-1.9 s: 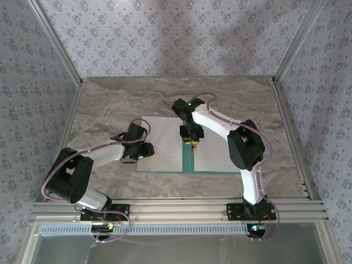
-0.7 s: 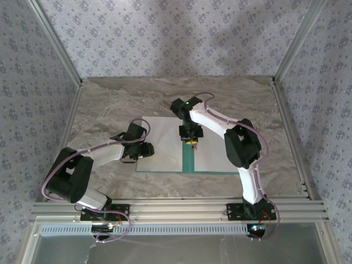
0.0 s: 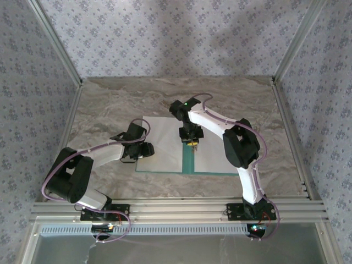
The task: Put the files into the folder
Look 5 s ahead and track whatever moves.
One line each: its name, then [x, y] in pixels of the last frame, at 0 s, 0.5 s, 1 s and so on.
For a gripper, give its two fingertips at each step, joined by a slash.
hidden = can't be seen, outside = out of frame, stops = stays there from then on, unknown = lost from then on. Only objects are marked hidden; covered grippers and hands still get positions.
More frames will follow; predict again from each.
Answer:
robot's right gripper: [192, 144]/[194, 144] [194, 146]/[195, 146] [194, 147]/[195, 147] [194, 149]/[195, 149] [194, 150]/[195, 150] [195, 150]/[196, 150] [195, 151]/[195, 151] [195, 152]/[195, 152] [194, 152]/[194, 152] stops

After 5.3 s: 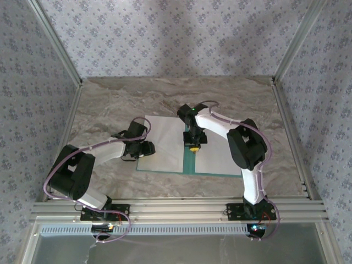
robot's right gripper: [194, 149]/[195, 149] [196, 149]/[196, 149] [198, 142]/[199, 142] [194, 139]/[199, 139] [192, 140]/[195, 140] [191, 143]/[195, 142] [192, 144]/[194, 144] [193, 146]/[195, 146] [195, 149]/[196, 149] stops

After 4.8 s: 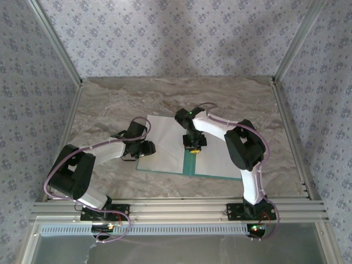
robot's left gripper: [145, 153]/[153, 151] [145, 153]/[153, 151] [145, 153]/[153, 151] [145, 153]/[153, 151] [145, 153]/[153, 151] [145, 153]/[154, 150] [137, 151]/[154, 145] [130, 154]/[148, 150] [132, 158]/[148, 155] [132, 166]/[144, 162] [134, 173]/[142, 169]
robot's right gripper: [195, 151]/[196, 151] [195, 152]/[196, 152] [195, 152]/[195, 152] [195, 152]/[196, 152] [196, 151]/[198, 151] [191, 137]/[198, 137] [202, 136]/[210, 138] [214, 142]/[221, 146] [212, 147]/[220, 151] [208, 148]/[215, 152] [200, 144]/[208, 147]

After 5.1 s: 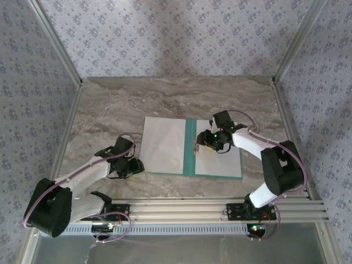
green folder: [190, 147] [190, 147] [192, 147] [194, 145] [193, 144] [185, 140] [160, 132] [144, 128] [153, 127] [160, 127] [163, 130]
white paper sheet: [218, 148] [218, 148] [219, 147] [221, 146] [220, 146] [212, 145] [183, 136] [152, 132] [157, 133] [164, 133] [166, 133]
robot's left gripper: [134, 173]/[142, 170] [136, 172]/[141, 169] [139, 170]/[142, 168] [144, 166]/[146, 164] [146, 161]/[148, 160] [140, 153]/[141, 152] [119, 142]/[120, 141] [119, 136]/[120, 136] [148, 135]/[149, 135] [167, 141]/[170, 142] [185, 145]/[195, 149]
robot's right gripper: [198, 142]/[206, 145] [190, 140]/[198, 143] [190, 141]/[197, 143] [188, 140]/[196, 143] [188, 139]/[195, 142] [183, 125]/[192, 128] [191, 127]/[200, 131] [201, 130]/[210, 134] [206, 132]/[214, 137] [213, 132]/[221, 137] [225, 129]/[233, 135]

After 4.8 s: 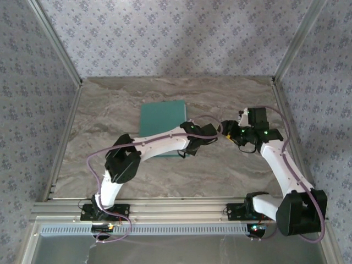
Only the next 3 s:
robot's left gripper: [179, 144]/[184, 146] [186, 142]/[200, 147] [171, 118]/[192, 122] [100, 122]/[121, 119] [91, 134]/[110, 129] [96, 129]/[115, 126] [96, 129]/[115, 126]
robot's right gripper: [218, 129]/[226, 135] [230, 130]/[238, 137] [237, 125]/[248, 134] [242, 126]/[260, 134] [240, 125]/[259, 128] [235, 126]/[253, 127] [234, 126]/[253, 127]

